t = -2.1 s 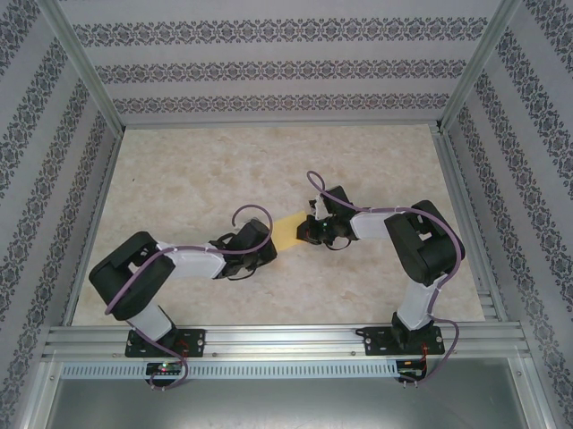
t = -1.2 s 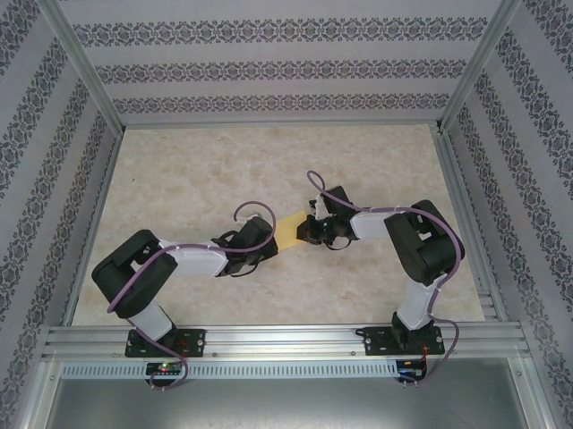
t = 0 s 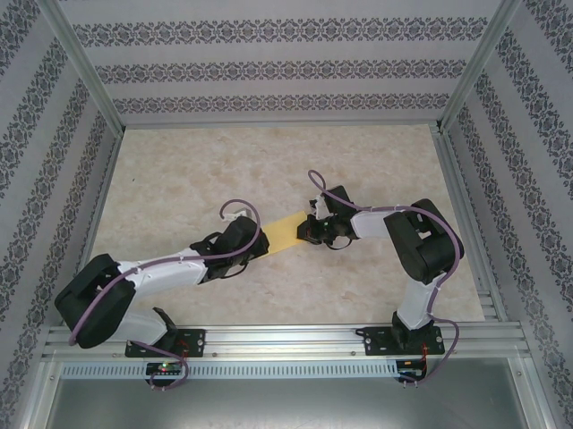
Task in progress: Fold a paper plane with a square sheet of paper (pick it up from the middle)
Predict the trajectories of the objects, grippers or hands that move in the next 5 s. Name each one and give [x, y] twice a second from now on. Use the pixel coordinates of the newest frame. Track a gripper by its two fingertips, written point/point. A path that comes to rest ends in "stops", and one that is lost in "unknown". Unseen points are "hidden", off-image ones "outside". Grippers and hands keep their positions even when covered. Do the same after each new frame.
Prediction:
robot's left gripper: [264, 241]/[264, 241] [269, 253]/[269, 253] [263, 256]/[263, 256] [257, 252]/[258, 252] [266, 253]/[266, 253] [263, 254]/[264, 254] [264, 254]/[264, 254] [265, 253]/[265, 253] [240, 222]/[256, 214] [202, 233]/[228, 217] [201, 238]/[227, 222]
robot's right gripper: [296, 238]/[296, 238] [296, 238]/[296, 238] [296, 238]/[296, 239] [296, 238]/[296, 239] [295, 238]/[296, 238] [279, 245]/[280, 245] [288, 241]/[288, 241] [320, 222]/[321, 223] [287, 231]/[292, 232] [252, 235]/[259, 235] [266, 256]/[271, 254]

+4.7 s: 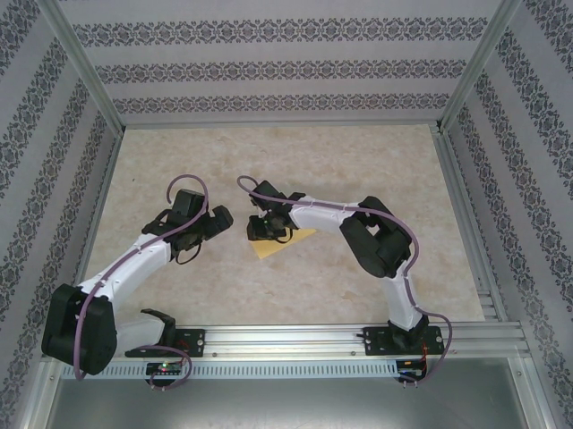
folded yellow paper: [281, 233] [289, 241] [291, 243] [287, 236] [284, 230] stops
robot's left gripper: [199, 236]/[225, 220] [207, 241]/[232, 225] [222, 243]/[247, 229] [233, 243]/[257, 231] [250, 247]/[268, 238] [257, 255]/[273, 247] [262, 254]/[278, 246] [266, 252]/[282, 244] [268, 251]/[285, 243] stops
robot's right gripper: [251, 238]/[258, 238] [282, 257]/[289, 254] [288, 243]/[298, 243] [284, 238]/[295, 238] [283, 228]/[292, 228] [288, 217]/[297, 217] stops

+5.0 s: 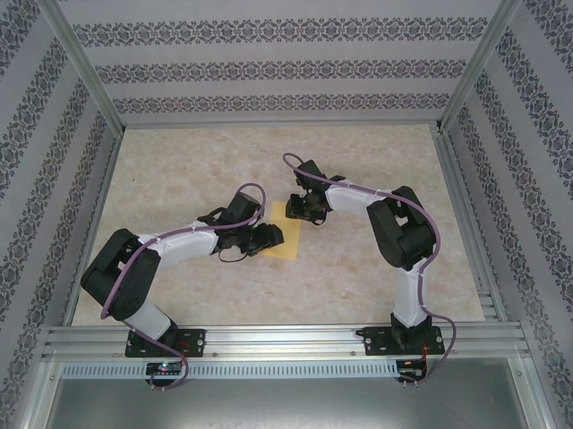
robot's left gripper: [269, 248]/[281, 242] [271, 251]/[281, 246] [280, 245]/[291, 240] [283, 243]/[299, 235] [285, 243]/[296, 237] [285, 244]/[293, 240] [285, 244]/[292, 241] [285, 245]/[290, 242] [284, 245]/[289, 242] [284, 244]/[289, 242] [285, 239]/[291, 237]
robot's right gripper: [290, 215]/[299, 217] [290, 216]/[299, 217] [290, 216]/[298, 217] [291, 216]/[298, 218] [291, 221]/[298, 223] [292, 228]/[298, 230] [292, 230]/[296, 231] [293, 237]/[298, 238] [293, 238]/[298, 240] [293, 239]/[294, 239] [295, 236]/[295, 236]

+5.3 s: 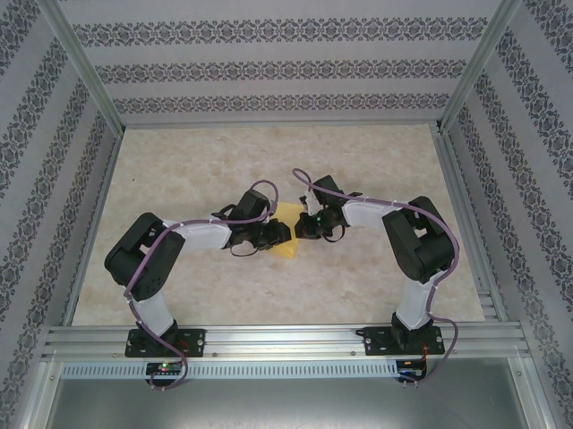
folded yellow paper: [286, 230] [286, 231] [286, 231] [286, 231] [286, 231] [276, 243] [274, 238] [273, 232] [271, 230] [263, 240] [259, 246]
robot's left gripper: [285, 241]/[290, 239] [285, 243]/[289, 241] [284, 243]/[286, 242] [284, 242]/[286, 242] [283, 243]/[285, 242] [256, 241]/[258, 240] [249, 255]/[251, 254] [250, 249]/[252, 248] [220, 238]/[223, 237] [209, 236]/[212, 234] [218, 239]/[221, 237]
robot's right gripper: [296, 236]/[296, 236] [296, 236]/[298, 236] [292, 233]/[298, 234] [289, 234]/[295, 235] [288, 234]/[288, 234] [274, 247]/[274, 247] [278, 237]/[278, 237] [288, 227]/[288, 227] [270, 222]/[271, 222] [258, 256]/[258, 255] [260, 254]/[260, 254]

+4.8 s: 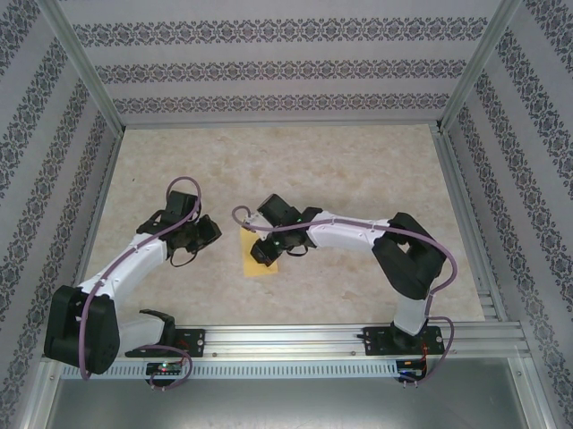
robot's left gripper: [215, 236]/[218, 234] [226, 240]/[229, 238] [251, 251]/[254, 250] [257, 252]/[259, 251] stops
robot's right gripper: [254, 258]/[255, 258] [262, 251]/[262, 251] [268, 249]/[268, 249] [269, 247]/[270, 247] [269, 244]/[270, 244] [270, 246]/[271, 245] [270, 246]/[271, 246] [271, 246]/[271, 246] [270, 246]/[272, 246] [270, 242]/[276, 240] [267, 257]/[270, 256]

